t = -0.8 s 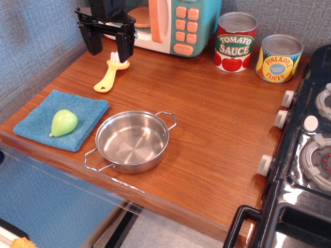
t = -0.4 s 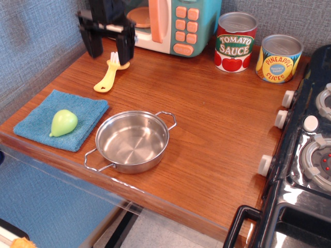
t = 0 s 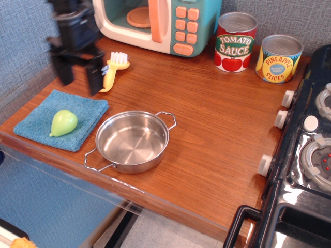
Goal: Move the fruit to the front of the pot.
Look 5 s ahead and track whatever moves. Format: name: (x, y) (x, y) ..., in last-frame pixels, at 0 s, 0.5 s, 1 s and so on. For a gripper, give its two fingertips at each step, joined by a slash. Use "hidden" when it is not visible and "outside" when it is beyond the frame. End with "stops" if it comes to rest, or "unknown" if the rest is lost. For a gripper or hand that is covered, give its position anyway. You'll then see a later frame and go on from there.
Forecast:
green toy pear: (64, 123) (64, 123) (64, 123) (62, 122) (61, 120) (84, 109) (85, 104) (85, 104) (85, 104) (84, 104) (103, 82)
blue folded cloth: (62, 120) (62, 120) (62, 120) (62, 120) (63, 120) (67, 122) stops
black robot gripper: (67, 83)/(96, 94) (44, 116)/(71, 128) (39, 125)/(66, 138) (42, 128)/(64, 139) (46, 131)/(63, 140) (61, 110)/(72, 115) (107, 86)/(113, 88) (86, 94)/(102, 100) (70, 95)/(95, 104) (71, 102)/(94, 110) (93, 82)/(114, 89)

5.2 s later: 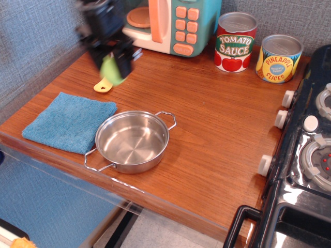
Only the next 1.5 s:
green toy pear: (113, 70) (152, 81) (161, 84) (186, 95)
black robot gripper: (102, 71)/(124, 77) (142, 82)/(162, 88) (146, 87)/(174, 95) (128, 62)/(157, 70)

